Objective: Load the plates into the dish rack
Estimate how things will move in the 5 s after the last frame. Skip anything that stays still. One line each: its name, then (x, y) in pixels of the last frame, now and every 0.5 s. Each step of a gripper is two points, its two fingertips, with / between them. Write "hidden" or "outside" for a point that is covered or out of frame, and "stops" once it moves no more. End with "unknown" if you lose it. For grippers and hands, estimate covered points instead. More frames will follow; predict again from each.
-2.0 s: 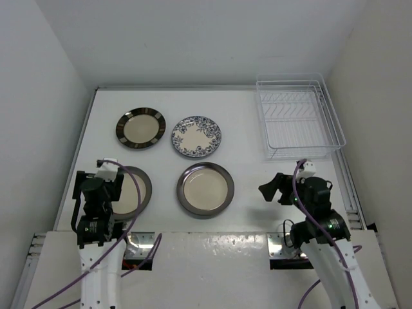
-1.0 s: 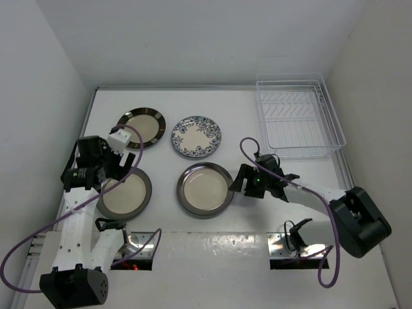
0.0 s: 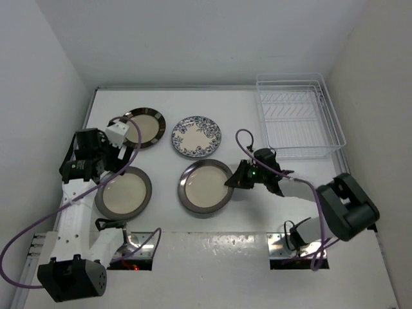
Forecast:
silver-rimmed cream plate: (205, 186) (236, 105) (313, 84) (329, 78) (318, 84) (314, 88) (312, 94) stops
robot's left gripper: (100, 152)/(124, 162) (100, 130)/(123, 141) (105, 122)/(127, 133) (109, 128)/(129, 138) (111, 129)/(131, 139) (111, 130)/(131, 139) (111, 130)/(131, 139) (111, 130)/(131, 139) (110, 134)/(129, 143) (95, 174)/(113, 176) (101, 190)/(112, 190)
robot's right gripper: (226, 183)/(227, 183) (260, 101)/(260, 101) (333, 87)/(333, 87) (346, 75)/(347, 75) (333, 78)/(334, 78) (330, 75)/(330, 75) (326, 87)/(327, 87) (328, 92)/(329, 92) (314, 87)/(338, 86) (315, 79)/(341, 78) (280, 87)/(306, 83)

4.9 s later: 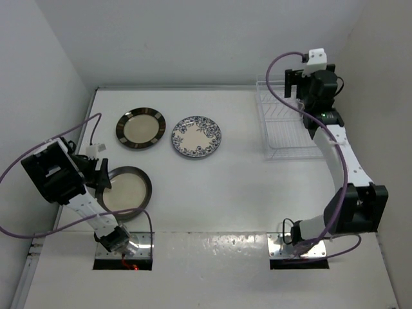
silver-rimmed cream plate: (124, 192) (133, 194) (146, 171) (163, 150) (172, 149) (202, 116) (278, 75) (312, 72) (306, 84) (302, 87) (299, 92)
robot's left gripper: (97, 187)/(111, 187) (117, 195)/(117, 195) (128, 159)/(128, 160) (149, 136)/(149, 137) (161, 131)/(162, 131) (145, 111)/(160, 119) (118, 105)/(138, 110) (110, 112)/(131, 116) (111, 115)/(131, 119) (111, 118)/(132, 122) (112, 121)/(132, 125)
robot's right gripper: (291, 81)/(317, 78) (261, 113)/(285, 109) (221, 153)/(237, 144) (198, 150)/(211, 144) (191, 142)/(191, 142) (215, 125)/(215, 125) (298, 64)/(298, 64) (329, 73)/(329, 73) (321, 80)/(322, 80) (316, 88)/(316, 88) (311, 94)/(311, 94)

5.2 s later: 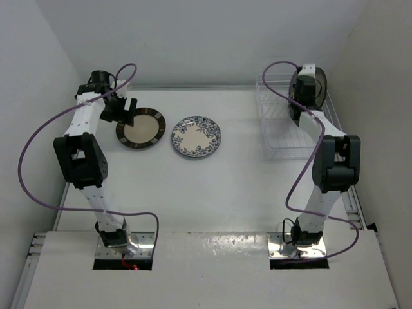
plate with dark striped rim: (140, 127) (140, 127) (141, 127) (150, 128) (148, 126) (148, 121) (161, 118) (175, 117) (184, 115) (223, 101) (286, 80)
robot's left gripper: (112, 121)/(132, 125) (107, 130)/(127, 132) (116, 138)/(130, 134) (130, 131)/(130, 130) (129, 130)/(129, 129) (126, 105)/(126, 105) (142, 102)/(142, 102) (156, 99)/(156, 99) (156, 101)/(158, 102) (120, 83)/(140, 87) (115, 96)/(136, 99)
robot's right gripper: (309, 96)/(310, 96) (299, 93)/(321, 94) (298, 79)/(325, 81) (294, 81)/(322, 81) (275, 87)/(303, 84) (214, 121)/(231, 109) (199, 110)/(211, 101) (192, 108)/(201, 105) (195, 115)/(195, 115) (243, 84)/(243, 84) (306, 74)/(306, 74)

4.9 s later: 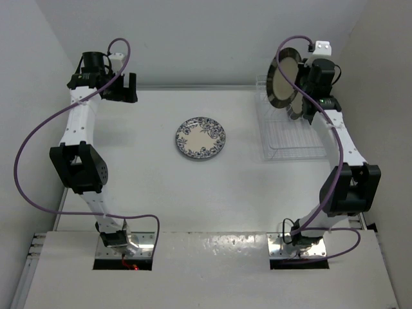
plate with dark striped rim: (284, 78) (290, 84) (288, 93) stops
blue floral plate: (200, 138) (200, 138) (200, 138) (200, 138) (200, 138) (200, 138) (200, 138) (197, 137) (201, 133) (232, 80) (284, 74)
robot's left gripper: (115, 96)/(136, 99) (115, 96)/(136, 99) (117, 99)/(137, 102) (119, 101)/(139, 104) (120, 102)/(140, 105) (120, 103)/(140, 106) (117, 101)/(138, 105) (117, 101)/(137, 105) (116, 101)/(137, 105) (114, 111)/(134, 116) (116, 111)/(136, 117)
robot's right gripper: (300, 73)/(300, 73) (303, 76)/(303, 76) (300, 84)/(300, 84) (294, 90)/(299, 91) (290, 76)/(313, 77) (230, 117)/(250, 117) (219, 134)/(232, 139) (215, 134)/(222, 138) (219, 133)/(219, 133) (254, 81)/(254, 81) (306, 66)/(306, 66)

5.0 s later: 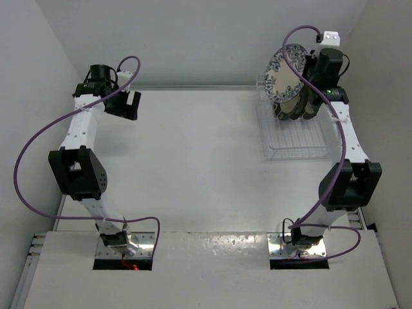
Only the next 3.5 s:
blue floral plate: (286, 73) (290, 87) (281, 91) (272, 96) stops
robot's left gripper: (116, 111)/(136, 117) (116, 112)/(136, 118) (116, 112)/(136, 118) (116, 112)/(136, 118) (116, 112)/(137, 118) (116, 112)/(136, 118) (117, 115)/(137, 122) (120, 135)/(141, 144)
robot's right gripper: (308, 67)/(308, 67) (310, 78)/(310, 78) (295, 79)/(295, 79) (284, 88)/(284, 88) (281, 88)/(286, 87) (289, 73)/(314, 74) (299, 134)/(322, 141) (287, 166)/(305, 178)

